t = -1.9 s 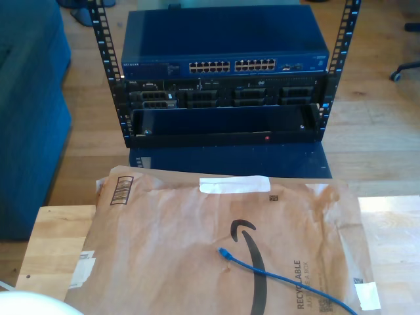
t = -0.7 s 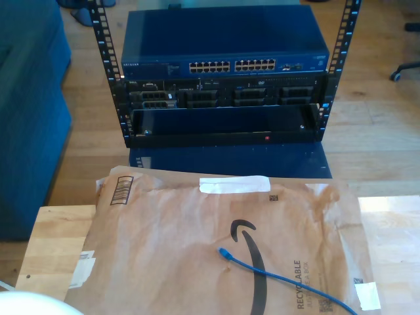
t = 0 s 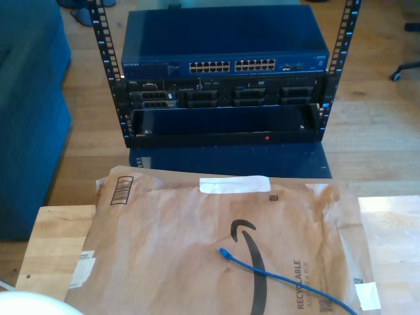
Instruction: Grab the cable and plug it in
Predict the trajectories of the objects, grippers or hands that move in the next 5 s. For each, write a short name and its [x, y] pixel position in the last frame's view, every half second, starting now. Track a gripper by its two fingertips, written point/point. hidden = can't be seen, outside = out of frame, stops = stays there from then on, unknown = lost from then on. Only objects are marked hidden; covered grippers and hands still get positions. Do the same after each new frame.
robot's left gripper: outside outside outside outside outside outside outside [50, 290]/[65, 250] [62, 267]/[71, 232] [70, 267]/[79, 232] [72, 271]/[81, 236]
robot's right gripper: outside outside outside outside outside outside outside [386, 247]/[385, 288] [276, 246]/[268, 286] [243, 252]/[233, 289] [229, 258]/[221, 298]

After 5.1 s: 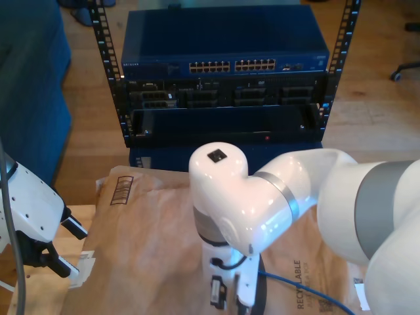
blue ethernet cable: [290, 281] [290, 281] [289, 282] [288, 284] [283, 289] [292, 266] [286, 262] [281, 259] [271, 255] [268, 251] [271, 209]
robot's left gripper: [72, 271]/[81, 236] [72, 272]/[81, 238] [71, 274]/[81, 240] [72, 275]/[81, 240] [71, 275]/[81, 241] [82, 268]/[91, 234] [103, 254]/[113, 221] [119, 246]/[129, 212] [139, 228]/[149, 193] [148, 185]/[159, 152] [191, 131]/[201, 104]
robot's right gripper: [231, 260]/[223, 301] [292, 267]/[283, 306] [252, 242]/[242, 278] [248, 258]/[239, 288] [244, 269]/[242, 278] [245, 249]/[244, 252] [233, 260]/[233, 263] [221, 241]/[221, 244] [216, 235]/[217, 237] [215, 223]/[216, 225] [226, 154]/[227, 155]

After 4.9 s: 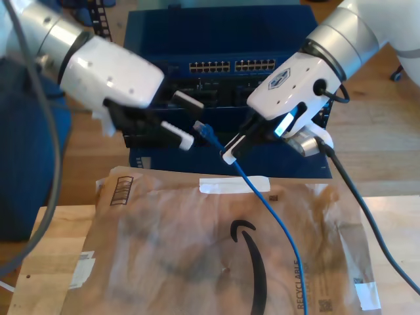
blue ethernet cable: [271, 210] [270, 206] [274, 205] [276, 205] [275, 205] [275, 205] [275, 205] [275, 205] [275, 205] [274, 205] [275, 197]
robot's left gripper: [183, 140]/[194, 111] [193, 131]/[200, 112] [195, 130]/[200, 116] [196, 128]/[201, 116] [198, 127]/[202, 116] [200, 126]/[203, 117] [196, 118]/[197, 114] [197, 120]/[198, 116] [200, 119]/[201, 115] [204, 118]/[205, 115] [198, 134]/[199, 132]
robot's right gripper: [227, 155]/[228, 157] [225, 147]/[226, 148] [235, 144]/[236, 146] [234, 146]/[235, 148] [233, 148]/[234, 149] [232, 148]/[234, 149] [232, 148]/[234, 150] [233, 148]/[234, 149] [233, 148]/[234, 149] [218, 141]/[225, 147] [248, 74]/[253, 106]

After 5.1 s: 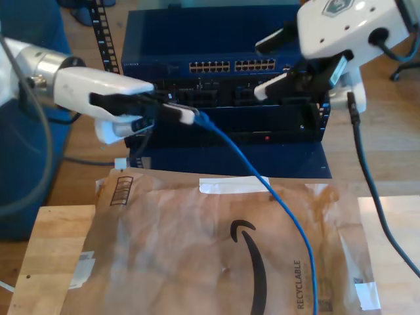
blue ethernet cable: [276, 196] [272, 180] [265, 178] [262, 181] [261, 181] [261, 180] [264, 178] [267, 177] [278, 178] [309, 183] [337, 195]
robot's left gripper: [189, 122]/[191, 121] [162, 102]/[165, 104] [153, 103]/[157, 104] [152, 105]/[156, 106] [152, 106]/[156, 107] [152, 106]/[156, 107] [150, 106]/[155, 108] [151, 106]/[155, 107] [151, 106]/[155, 107] [102, 80]/[139, 93] [31, 146]/[56, 142]
robot's right gripper: [262, 51]/[261, 90] [261, 19]/[257, 82] [195, 62]/[196, 129] [194, 80]/[194, 142] [173, 92]/[174, 138] [174, 91]/[174, 127] [175, 91]/[175, 119] [173, 95]/[173, 117] [171, 100]/[171, 113] [185, 92]/[184, 99] [271, 58]/[270, 65]

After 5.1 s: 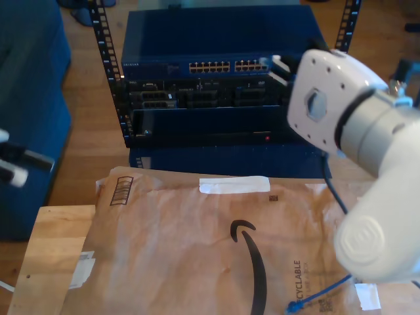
blue ethernet cable: [341, 197] [363, 193] [341, 190] [336, 185] [334, 184] [330, 187] [325, 190] [325, 193] [328, 196] [322, 194] [316, 193]
robot's left gripper: [22, 172]/[47, 165] outside outside outside outside outside outside outside stops
robot's right gripper: [281, 65]/[279, 71] [327, 79]/[326, 84] [269, 76]/[269, 81] [246, 81]/[247, 86] [247, 84]/[249, 89] [240, 86]/[241, 91] [234, 93]/[234, 98] [238, 98]/[239, 103] [247, 106]/[248, 111] [231, 92]/[232, 97] [226, 75]/[227, 80]

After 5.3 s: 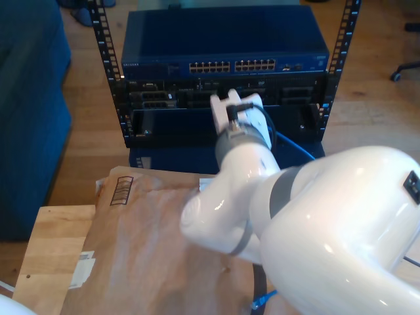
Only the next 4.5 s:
blue ethernet cable: [312, 192] [316, 193] [318, 195] [320, 199] [321, 194] [316, 186] [308, 179] [310, 174] [314, 171] [318, 168]
robot's right gripper: [221, 100]/[223, 105] [229, 99]/[230, 103] [243, 104]/[244, 108] [260, 115]/[261, 120] [272, 94]/[272, 98] [265, 85]/[265, 89] [271, 78]/[271, 82] [271, 77]/[271, 81] [276, 77]/[275, 81] [283, 75]/[283, 78]

